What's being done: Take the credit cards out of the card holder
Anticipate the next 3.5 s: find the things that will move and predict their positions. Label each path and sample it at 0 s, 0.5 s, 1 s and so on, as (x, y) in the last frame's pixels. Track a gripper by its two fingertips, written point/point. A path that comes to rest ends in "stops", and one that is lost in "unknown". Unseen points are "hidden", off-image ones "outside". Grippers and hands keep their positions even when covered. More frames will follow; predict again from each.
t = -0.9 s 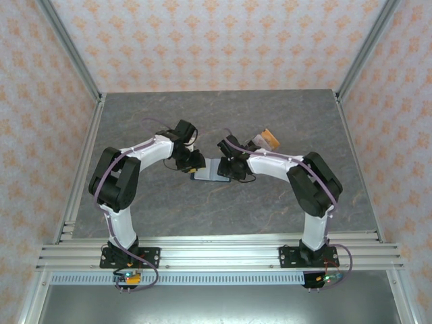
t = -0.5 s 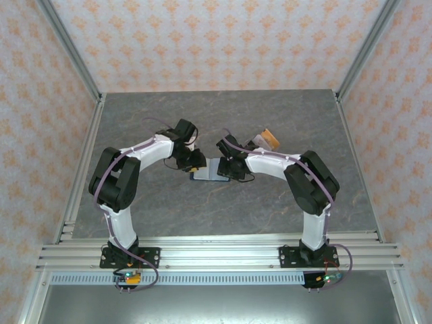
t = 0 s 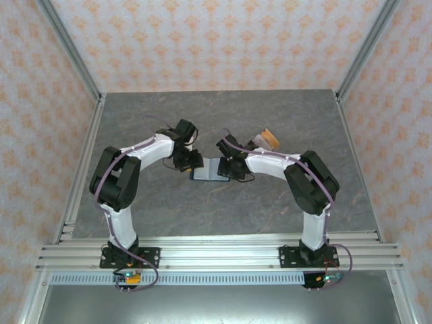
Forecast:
robot's left gripper: (192, 169)/(200, 167) (198, 171)/(199, 171) (201, 171)/(203, 170) (167, 151)/(185, 146) (117, 158)/(141, 148) (119, 158)/(144, 153) (127, 153)/(151, 150) (129, 152)/(153, 150)
robot's right gripper: (222, 172)/(229, 174) (223, 173)/(228, 174) (222, 172)/(226, 173) (239, 140)/(261, 144) (302, 143)/(326, 154) (297, 150)/(321, 158) (294, 150)/(317, 155) (296, 147)/(319, 154)

